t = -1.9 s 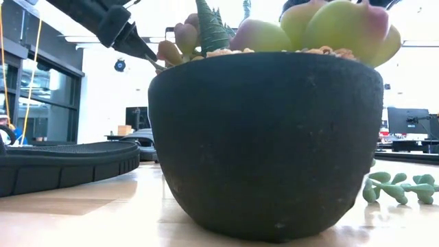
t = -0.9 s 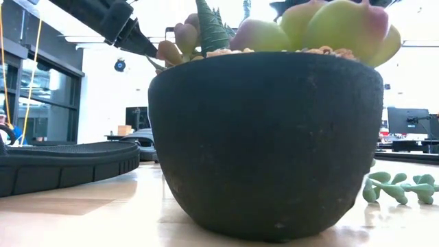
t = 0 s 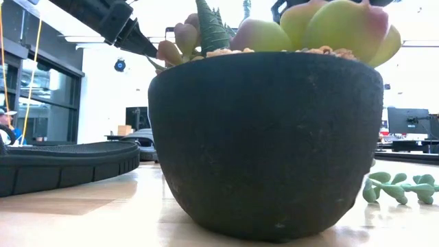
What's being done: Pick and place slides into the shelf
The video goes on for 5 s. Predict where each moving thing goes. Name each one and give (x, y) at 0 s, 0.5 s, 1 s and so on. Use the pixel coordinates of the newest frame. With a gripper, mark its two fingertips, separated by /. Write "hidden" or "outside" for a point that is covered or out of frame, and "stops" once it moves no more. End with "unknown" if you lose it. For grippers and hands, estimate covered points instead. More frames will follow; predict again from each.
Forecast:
robot's right gripper: outside outside/(262, 4) (274, 3)/(270, 17) (295, 33)/(296, 42) (298, 47)/(300, 55) (303, 76)/(304, 83) (323, 73)/(325, 78) (346, 59)/(347, 63) (373, 94)/(372, 93) outside/(438, 88) (435, 93)/(429, 91)

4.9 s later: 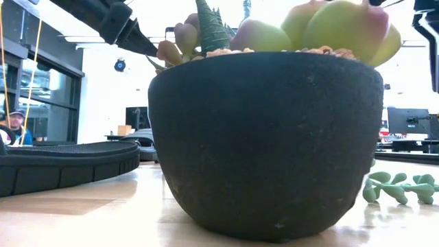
black slide sandal: hidden hidden hidden hidden hidden hidden hidden hidden hidden (427, 121) (407, 65)
robot's right gripper: outside/(434, 89) (426, 95)/(422, 95) outside outside outside outside outside outside outside outside (372, 62)/(372, 62)

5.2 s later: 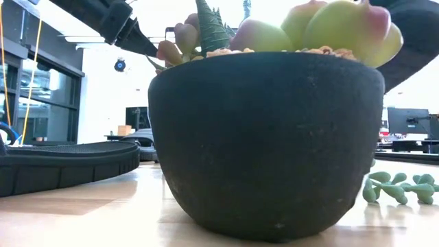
black slide sandal: (394, 43) hidden (269, 11) (226, 4) (198, 1) (188, 0) (196, 2) (212, 4) (230, 11) stops
robot's left gripper: (159, 56)/(161, 57) (160, 55)/(162, 55) (171, 36)/(167, 33) outside outside outside outside outside outside outside outside
robot's right gripper: (348, 61)/(348, 61) (307, 36)/(307, 36) (272, 1)/(272, 1) outside outside outside outside outside (225, 9)/(226, 13) (224, 9)/(227, 16) (260, 8)/(264, 12)

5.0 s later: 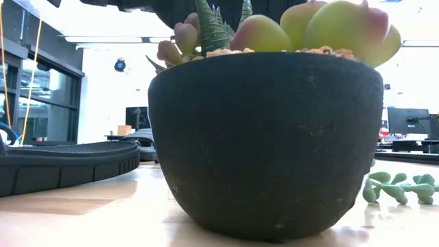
black slide sandal: (232, 11) (196, 23) hidden hidden hidden hidden hidden hidden hidden hidden hidden
robot's left gripper: outside (176, 24)/(175, 25) (174, 42)/(173, 43) (189, 56)/(189, 57) (200, 86)/(199, 87) (201, 88)/(200, 89) (202, 101)/(201, 102) (198, 110)/(196, 112) (195, 114)/(192, 118) (198, 106)/(188, 115) (182, 112)/(170, 117)

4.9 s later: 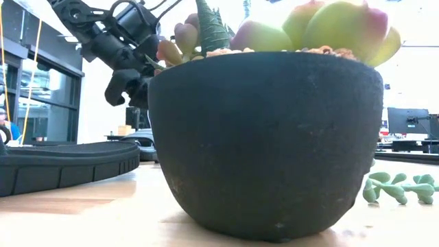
robot's left gripper: (188, 106)/(176, 113) (174, 104)/(164, 107) (167, 50)/(159, 47) (169, 40)/(164, 34) (143, 67)/(139, 66) (133, 98)/(127, 104) (139, 118)/(132, 127) (141, 131)/(137, 141) (143, 133)/(140, 145) (141, 137)/(141, 139) (136, 132)/(136, 133)
robot's right gripper: (262, 6)/(266, 9) (267, 49)/(272, 47) (245, 79)/(250, 80) (234, 78)/(237, 80) (233, 75)/(237, 78) (226, 57)/(229, 61) (227, 57)/(229, 62) (227, 58)/(229, 62) stops

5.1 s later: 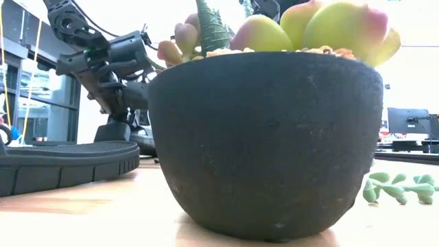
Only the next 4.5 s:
black slide sandal: (156, 141) (155, 115) (148, 86) (148, 58) (150, 47) (150, 48) (152, 45) (154, 45) stops
robot's left gripper: (135, 130)/(135, 130) (141, 99)/(141, 99) (136, 69)/(136, 69) (129, 41)/(129, 41) (132, 29)/(132, 30) (133, 28)/(133, 29) (134, 25)/(134, 25) (136, 25)/(136, 26) (139, 27)/(139, 27) (135, 19)/(137, 33)
robot's right gripper: (229, 60)/(231, 64) (229, 59)/(232, 64) (229, 61)/(233, 65) (220, 52)/(225, 58) (210, 42)/(216, 51) (212, 48)/(222, 65) (201, 46)/(211, 66) (187, 58)/(194, 77) (190, 63)/(191, 67) (189, 59)/(190, 62)

